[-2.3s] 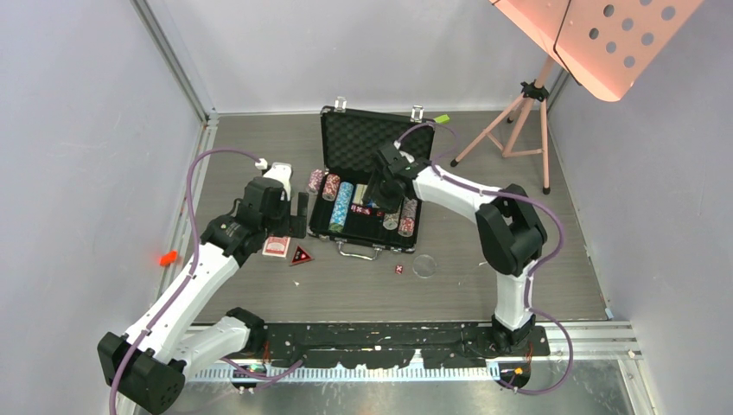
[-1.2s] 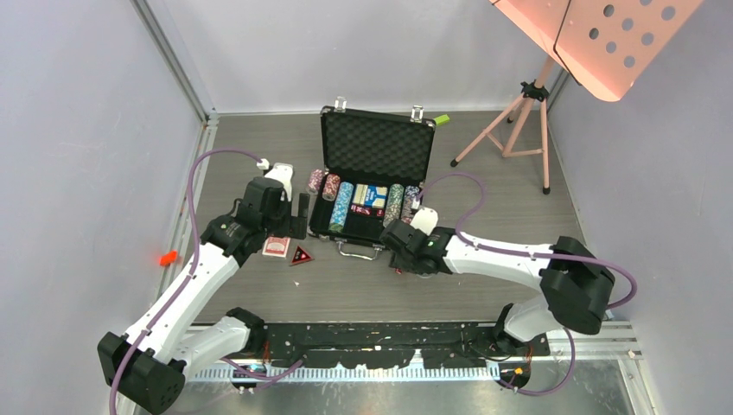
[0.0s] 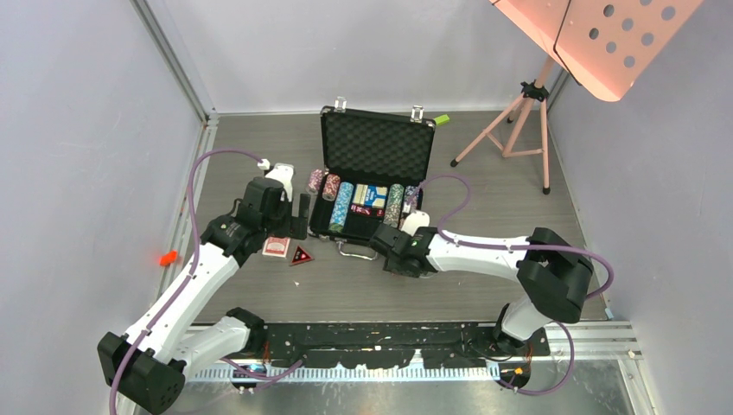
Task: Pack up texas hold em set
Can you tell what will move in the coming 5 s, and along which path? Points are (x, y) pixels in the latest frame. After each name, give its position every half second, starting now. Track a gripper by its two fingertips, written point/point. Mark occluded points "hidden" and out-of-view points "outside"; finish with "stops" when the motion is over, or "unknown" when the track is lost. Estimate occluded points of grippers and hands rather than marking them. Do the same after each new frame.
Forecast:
robot's right gripper: (392, 265)/(406, 268) (391, 265)/(403, 268) (391, 270)/(399, 272) (390, 267)/(403, 270) (394, 268)/(401, 269) (384, 247)/(391, 248) (378, 205)/(384, 206) (370, 205)/(376, 206) stops

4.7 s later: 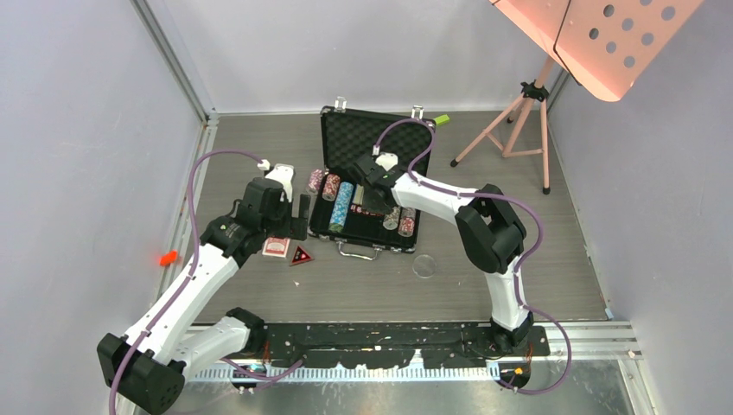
green poker chip stack: hidden hidden hidden (286, 193) (286, 193) (286, 192) (286, 191) (290, 192) (321, 203) (352, 213) (377, 223)
robot's left gripper: (271, 218)/(305, 224) (271, 219)/(305, 224) (277, 196)/(306, 198) (270, 196)/(295, 189) (276, 202)/(294, 194) (282, 187)/(292, 181) (273, 193)/(294, 183) (278, 189)/(288, 185) (289, 186)/(299, 180) (349, 215)/(359, 210) (377, 222)/(387, 216)
robot's right gripper: (370, 209)/(380, 210) (373, 195)/(384, 196) (396, 205)/(407, 206) (422, 215)/(433, 216) (428, 222)/(439, 223) (424, 225)/(434, 226) (419, 226)/(430, 227) (421, 225)/(432, 226) (410, 222)/(420, 220) (389, 227)/(408, 220) (388, 232)/(409, 224)

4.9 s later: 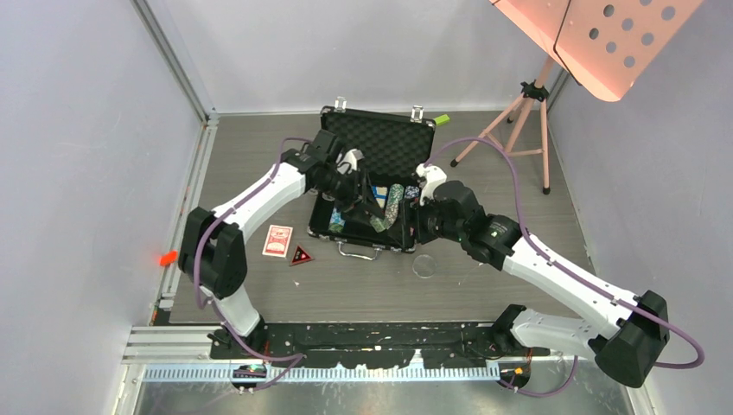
green poker chip stack: (376, 222) (385, 224) (387, 224) (388, 222) hidden hidden (389, 230) stops
robot's left gripper: (374, 223)/(383, 217) (383, 226)/(394, 221) (386, 234)/(396, 229) (378, 230)/(401, 218) (320, 198)/(346, 185) (286, 197)/(316, 188) (280, 201)/(312, 192) (284, 199)/(313, 188) (291, 187)/(312, 179) (305, 176)/(318, 173) (307, 187)/(318, 184)
robot's right gripper: (389, 232)/(410, 224) (385, 237)/(402, 229) (384, 236)/(398, 229) (388, 231)/(400, 228) (390, 231)/(404, 233) (384, 224)/(398, 227) (378, 221)/(400, 226) (386, 214)/(397, 215) (396, 215)/(407, 216) (402, 215)/(413, 216) (404, 219)/(415, 219)

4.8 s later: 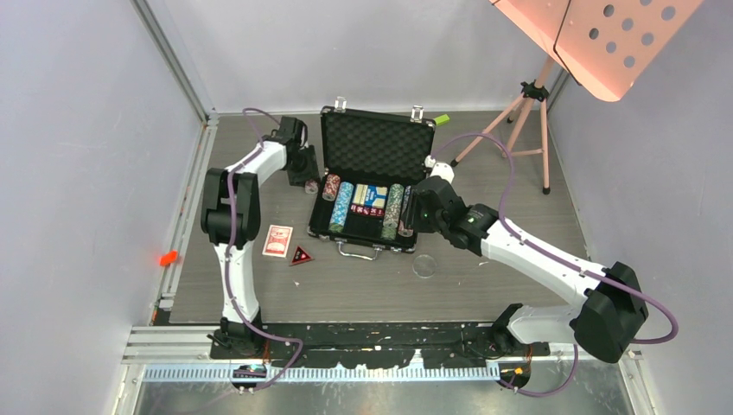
pinkish-red poker chip stack: (313, 182) (309, 197) (312, 209) (322, 212) (324, 212) (324, 212) (324, 212) (324, 212) (324, 212) hidden hidden
red card deck: (277, 241) (277, 241) (277, 241) (277, 241) (277, 241) (277, 241) (278, 240) (286, 232) (307, 224) (333, 224) (360, 224)
robot's left gripper: (307, 185)/(319, 182) (297, 196)/(309, 194) (309, 209)/(321, 208) (309, 206)/(338, 207) (278, 208)/(312, 205) (257, 242)/(290, 232) (263, 249)/(292, 242) (273, 241)/(296, 233) (310, 241)/(324, 224) (351, 242)/(362, 222) (364, 234)/(374, 207)
robot's right gripper: (403, 217)/(414, 218) (405, 218)/(416, 219) (405, 221)/(416, 222) (407, 221)/(418, 221) (408, 221)/(419, 222) (413, 222)/(423, 222) (419, 227)/(429, 228) (420, 230)/(431, 231) (419, 229)/(429, 230) (415, 228)/(426, 229) (421, 228)/(432, 229)

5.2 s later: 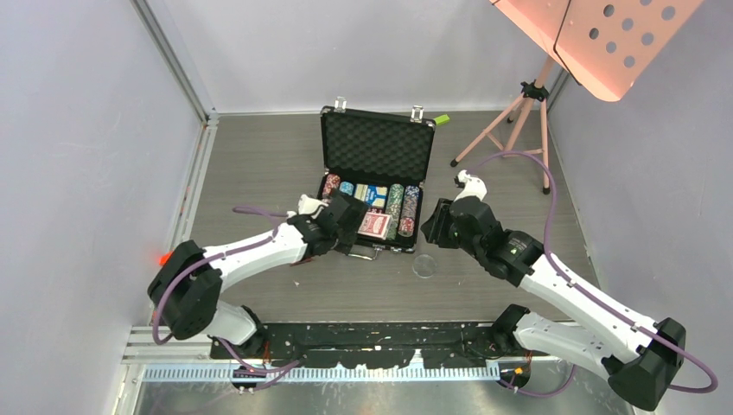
robot's left gripper: (354, 236)/(367, 206) (294, 198)/(322, 180) (289, 212)/(321, 205) (286, 212)/(319, 206) (285, 212)/(318, 207) (282, 212)/(316, 208) (280, 213)/(314, 209) (278, 217)/(312, 213) (282, 243)/(315, 238) (283, 257)/(316, 255) (289, 258)/(317, 257)
robot's right gripper: (423, 227)/(433, 228) (402, 226)/(413, 227) (380, 221)/(393, 224) (378, 223)/(384, 225) (377, 219)/(382, 220) (364, 209)/(373, 209) (359, 212)/(364, 212) (368, 218)/(381, 218) (366, 232)/(375, 233) (366, 222)/(376, 222) (373, 219)/(384, 220)

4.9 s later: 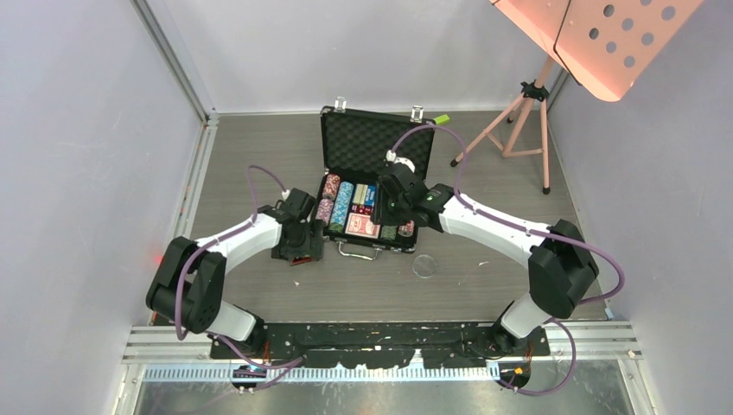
red and black triangular marker: (301, 257) (304, 250) (331, 219) (355, 202) (360, 202) (365, 203) stops
clear round dealer button: (424, 266) (424, 266) (424, 266) (424, 266) (425, 267) (427, 267) hidden (379, 222) (373, 223) stops
robot's left gripper: (289, 258)/(317, 257) (295, 255)/(317, 255) (324, 218)/(345, 216) (354, 204)/(374, 204) (350, 195)/(380, 198) (321, 191)/(353, 195) (295, 203)/(330, 205) (288, 202)/(323, 203) (283, 205)/(319, 206) (284, 206)/(319, 206) (279, 210)/(315, 209)
robot's right gripper: (372, 219)/(383, 219) (378, 218)/(389, 218) (405, 214)/(415, 215) (420, 237)/(453, 244) (408, 260)/(441, 264) (413, 267)/(439, 270) (414, 247)/(437, 251) (374, 221)/(397, 222) (370, 207)/(400, 209) (425, 137)/(451, 148) (433, 91)/(453, 103)

